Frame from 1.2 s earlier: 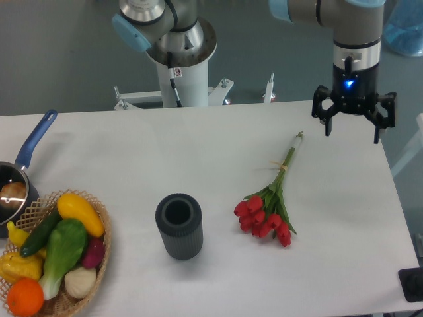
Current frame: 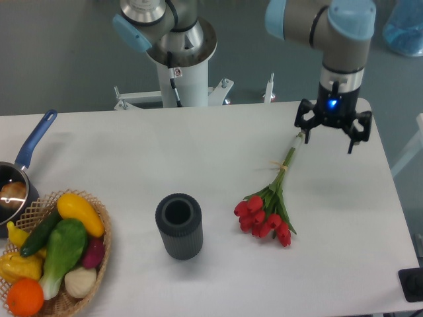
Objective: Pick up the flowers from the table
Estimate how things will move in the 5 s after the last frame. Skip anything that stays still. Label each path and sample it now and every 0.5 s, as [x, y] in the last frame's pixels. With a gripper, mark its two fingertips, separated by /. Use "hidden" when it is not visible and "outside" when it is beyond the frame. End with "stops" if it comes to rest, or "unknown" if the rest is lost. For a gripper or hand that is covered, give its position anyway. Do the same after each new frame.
bouquet of red tulips: [270, 197] [270, 197] [270, 197] [270, 197] [270, 197] [270, 197] [271, 197] [278, 199] [306, 205] [330, 205] [351, 204]
gripper: [349, 149]/[309, 140] [318, 166]/[285, 153] [305, 173]/[274, 159] [297, 180]/[268, 165] [293, 187]/[264, 171] [286, 185]/[269, 176] [284, 183]/[274, 178] [287, 184]/[279, 180] [316, 187]/[306, 184] [348, 200]/[336, 197] [360, 192]/[346, 189]

